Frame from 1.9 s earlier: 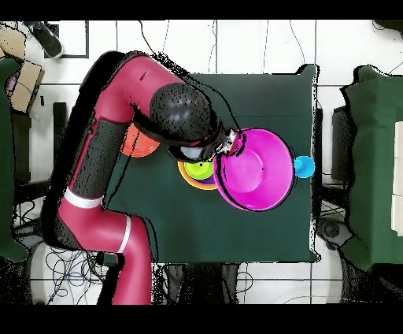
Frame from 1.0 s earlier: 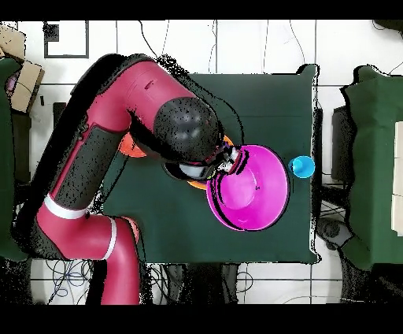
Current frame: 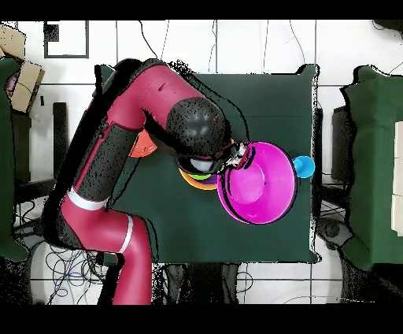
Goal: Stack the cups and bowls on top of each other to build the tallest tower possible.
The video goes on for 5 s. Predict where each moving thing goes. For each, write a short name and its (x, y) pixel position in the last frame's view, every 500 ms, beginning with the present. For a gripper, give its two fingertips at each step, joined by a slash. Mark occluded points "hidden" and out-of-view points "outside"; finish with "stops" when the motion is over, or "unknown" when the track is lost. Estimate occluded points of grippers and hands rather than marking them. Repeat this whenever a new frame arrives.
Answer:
pink bowl: (256, 183) (264, 186) (262, 188) (252, 173) (228, 134) (211, 110) (215, 112) (216, 125) (209, 138) (203, 145) (206, 148)
gripper: (234, 155)/(234, 155) (241, 156)/(241, 156) (239, 159)/(239, 159) (231, 157)/(231, 157) (199, 106)/(199, 106) (182, 89)/(182, 89) (190, 93)/(190, 93) (190, 107)/(190, 107) (180, 120)/(180, 120) (176, 128)/(176, 128) (180, 132)/(180, 132)

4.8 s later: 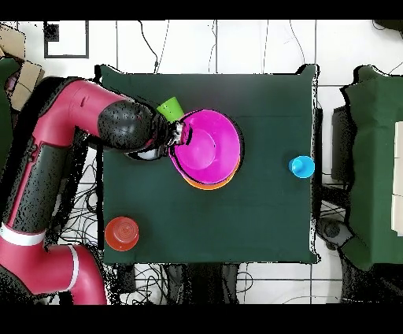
pink bowl: (205, 147) (208, 151) (212, 154) (215, 158) (217, 160) (221, 160) (230, 160) (232, 162) (229, 163) (225, 161) (226, 149)
gripper: (178, 130)/(178, 130) (182, 133)/(182, 133) (187, 136)/(187, 136) (190, 139)/(190, 139) (191, 141)/(191, 141) (199, 138)/(199, 138) (209, 139)/(209, 139) (207, 140)/(207, 140) (203, 143)/(203, 143) (199, 140)/(199, 140) (201, 128)/(201, 128)

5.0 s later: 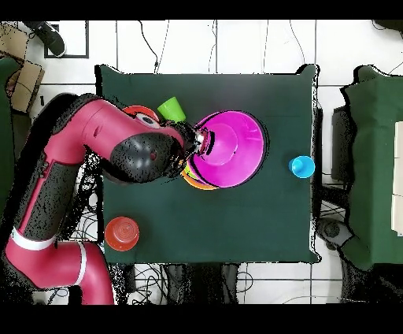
pink bowl: (226, 149) (231, 145) (232, 144) (232, 145) (232, 146) (232, 148) (232, 149) (231, 150) (226, 150) (219, 150) (216, 149)
gripper: (200, 129)/(200, 129) (204, 124)/(204, 124) (206, 123)/(206, 123) (208, 124)/(208, 124) (208, 125)/(208, 125) (210, 127)/(210, 127) (211, 128)/(211, 128) (212, 130)/(212, 130) (208, 128)/(221, 134) stops

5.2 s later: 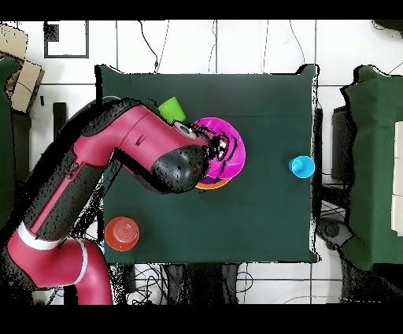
gripper: (209, 128)/(223, 134) (210, 129)/(225, 135) (230, 131)/(244, 138) (258, 129)/(271, 138) (260, 116)/(274, 125) (243, 99)/(257, 106) (236, 98)/(250, 105) (235, 97)/(249, 103) (230, 97)/(244, 103) (217, 100)/(231, 106) (209, 107)/(223, 112)

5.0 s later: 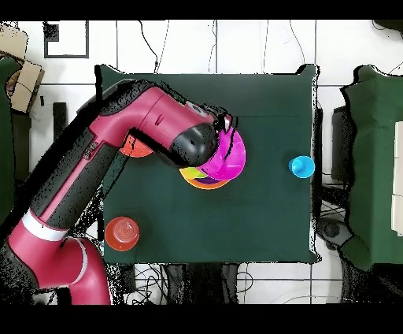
gripper: (208, 107)/(223, 112) (204, 111)/(218, 116) (205, 113)/(218, 118) (203, 113)/(217, 118) (200, 113)/(214, 118) (197, 116)/(211, 121) (180, 127)/(193, 132) (178, 130)/(191, 135) (183, 130)/(191, 133) (192, 130)/(192, 130) (201, 132)/(201, 132)

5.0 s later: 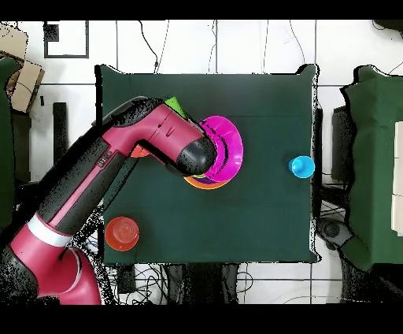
pink bowl: (215, 149) (243, 188) (246, 201) (242, 206) (251, 197) (248, 195) (239, 189) (237, 180) (237, 170) (243, 166) (247, 167)
gripper: (199, 130)/(199, 130) (232, 172)/(232, 172) (229, 179)/(229, 179) (226, 176)/(226, 176) (236, 168)/(236, 168) (233, 167)/(233, 167) (223, 162)/(223, 162) (220, 153)/(220, 153) (217, 141)/(217, 141) (228, 137)/(228, 137) (233, 139)/(233, 139)

